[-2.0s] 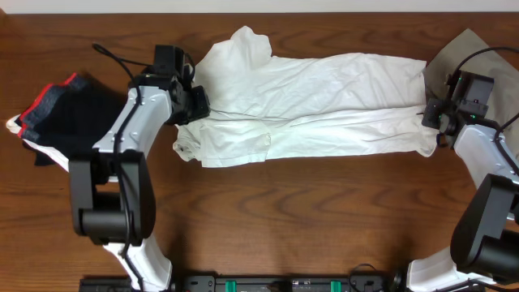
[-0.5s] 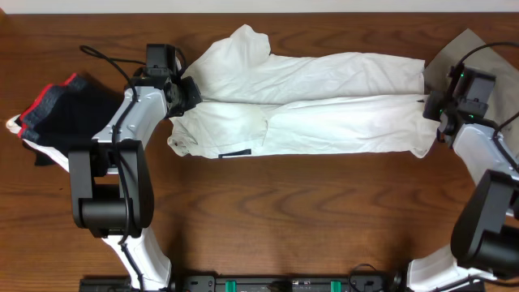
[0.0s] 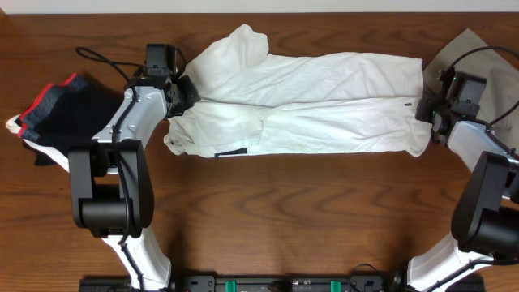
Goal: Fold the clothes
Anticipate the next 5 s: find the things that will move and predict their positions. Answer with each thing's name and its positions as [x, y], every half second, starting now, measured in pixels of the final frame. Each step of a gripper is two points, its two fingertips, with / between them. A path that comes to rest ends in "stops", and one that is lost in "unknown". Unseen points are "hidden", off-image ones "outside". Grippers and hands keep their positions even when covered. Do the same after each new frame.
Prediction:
white t-shirt: [294, 102] [294, 102] [294, 102] [292, 106] [288, 139] [286, 153] [284, 157] stops
robot's left gripper: [186, 99]/[186, 99] [179, 107]/[189, 102] [196, 101]/[203, 99] [199, 129]/[206, 126] [192, 175]/[200, 173] [191, 194]/[199, 192] [181, 123]/[206, 118] [189, 74]/[212, 72] [199, 88]/[216, 87] [201, 94]/[220, 93] [199, 96]/[221, 94]
robot's right gripper: [427, 101]/[436, 103] [416, 104]/[433, 108] [398, 110]/[406, 111] [382, 130]/[394, 132] [384, 168]/[396, 172] [385, 177]/[398, 183] [395, 145]/[424, 155] [396, 149]/[425, 158] [396, 152]/[424, 161] [398, 144]/[426, 153] [396, 146]/[424, 154]

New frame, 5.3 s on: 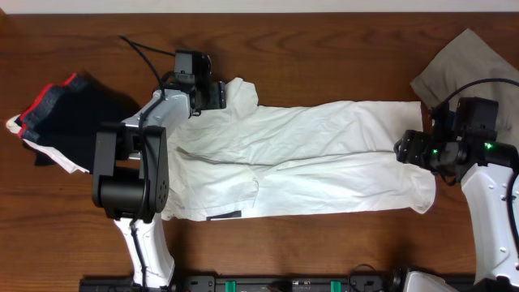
white t-shirt: [284, 157] [284, 157] [284, 157] [284, 157] [284, 157] [284, 157] [286, 157] [290, 162] [291, 167] stops
robot's left gripper: [197, 97]/[223, 95] [210, 101]/[211, 101] [210, 99]/[211, 99] [210, 98]/[211, 98] [210, 98]/[211, 98] [210, 98]/[211, 98] [204, 85]/[205, 85] [188, 104]/[188, 104] [178, 124]/[179, 124] [179, 124]/[180, 124] [185, 120]/[186, 120]
robot's right gripper: [396, 146]/[423, 155] [397, 146]/[422, 154] [401, 110]/[422, 115] [394, 107]/[414, 111] [405, 104]/[425, 110] [415, 105]/[415, 105] [417, 106]/[417, 106] [444, 112]/[444, 112] [450, 131]/[451, 131] [441, 122]/[449, 126] [412, 117]/[424, 123]

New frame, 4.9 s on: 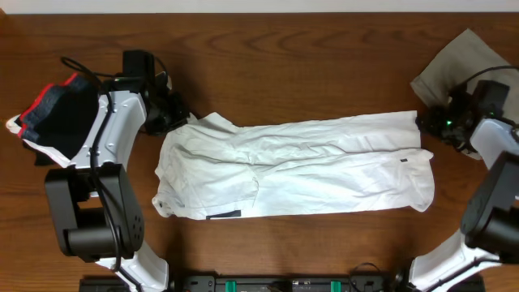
white t-shirt: [291, 168] [291, 168] [291, 168] [291, 168] [291, 168] [291, 168] [292, 169] [292, 174] [293, 179] stops
robot's left gripper: [185, 121]/[186, 120] [185, 119]/[186, 119] [185, 118]/[186, 117] [185, 118]/[186, 117] [185, 118]/[186, 117] [185, 117]/[186, 117] [185, 120]/[186, 120] [180, 138]/[181, 138] [176, 152]/[177, 151] [177, 175]/[181, 174] [170, 183]/[175, 181]
robot's right gripper: [416, 119]/[427, 125] [406, 112]/[418, 117] [405, 107]/[415, 111] [404, 110]/[417, 115] [414, 117]/[414, 117] [414, 118]/[414, 118] [430, 117]/[430, 117] [443, 144]/[443, 144] [443, 156]/[443, 156] [443, 168]/[444, 169] [439, 173]/[446, 177]

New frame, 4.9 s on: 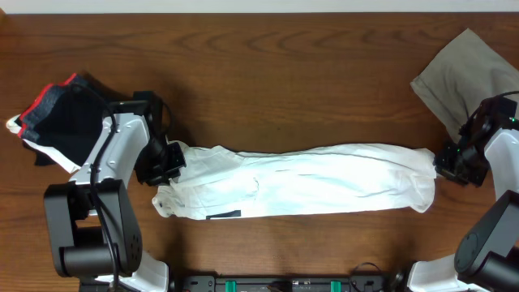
robot's left gripper: [171, 183]/[176, 181] [168, 181]/[173, 179] [167, 178]/[172, 176] [167, 176]/[172, 174] [169, 174]/[171, 173] [169, 173]/[170, 172] [178, 172]/[179, 172] [178, 176]/[187, 171] stops
robot's right gripper: [440, 173]/[446, 177] [436, 169]/[450, 176] [428, 176]/[438, 181] [430, 173]/[437, 177] [429, 177]/[429, 177] [429, 178]/[429, 178] [436, 180]/[436, 180] [428, 174]/[432, 177] [424, 169]/[429, 172] stops

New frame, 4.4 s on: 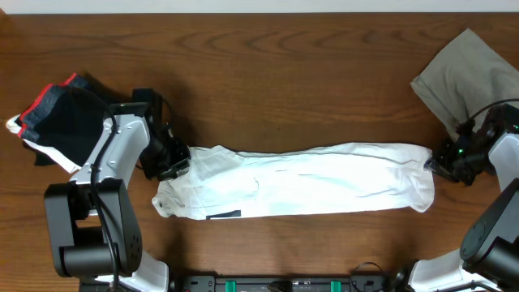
robot's left gripper: [178, 175]/[188, 171] [178, 175]/[188, 171] [178, 175]/[188, 171] [178, 176]/[188, 171] [176, 179]/[189, 173] [174, 181]/[193, 172] [176, 164]/[195, 156] [179, 173]/[198, 167] [179, 176]/[179, 176] [165, 175]/[165, 175] [158, 184]/[172, 178]
robot's right gripper: [426, 165]/[432, 169] [423, 168]/[431, 174] [421, 168]/[428, 173] [423, 172]/[423, 172] [423, 172]/[423, 172] [423, 172]/[423, 172] [423, 173]/[423, 173] [422, 173]/[422, 173] [423, 173]/[423, 173] [432, 177]/[432, 177] [430, 180]/[434, 184]

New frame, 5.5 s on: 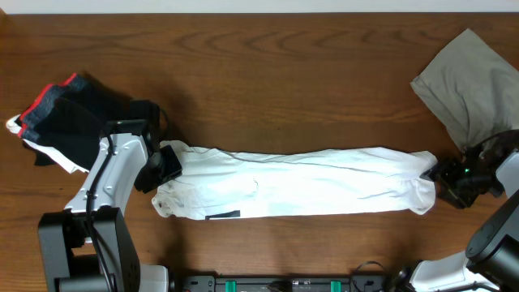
white t-shirt: [294, 183] [307, 180] [321, 176] [327, 174] [304, 177] [292, 179] stops
robot's left gripper: [157, 185]/[173, 177] [153, 189]/[177, 177] [151, 189]/[176, 176] [155, 187]/[179, 175] [156, 187]/[181, 174] [157, 187]/[181, 174] [157, 185]/[181, 172] [157, 185]/[181, 172] [157, 185]/[181, 172] [174, 181]/[203, 169] [194, 182]/[223, 170]
robot's right gripper: [423, 176]/[438, 194] [409, 168]/[417, 179] [430, 166]/[430, 166] [444, 139]/[444, 139] [353, 138]/[353, 138] [317, 156]/[317, 156] [298, 169]/[304, 169] [307, 154]/[314, 153] [337, 149]/[344, 149] [312, 164]/[321, 164] [312, 165]/[320, 165]

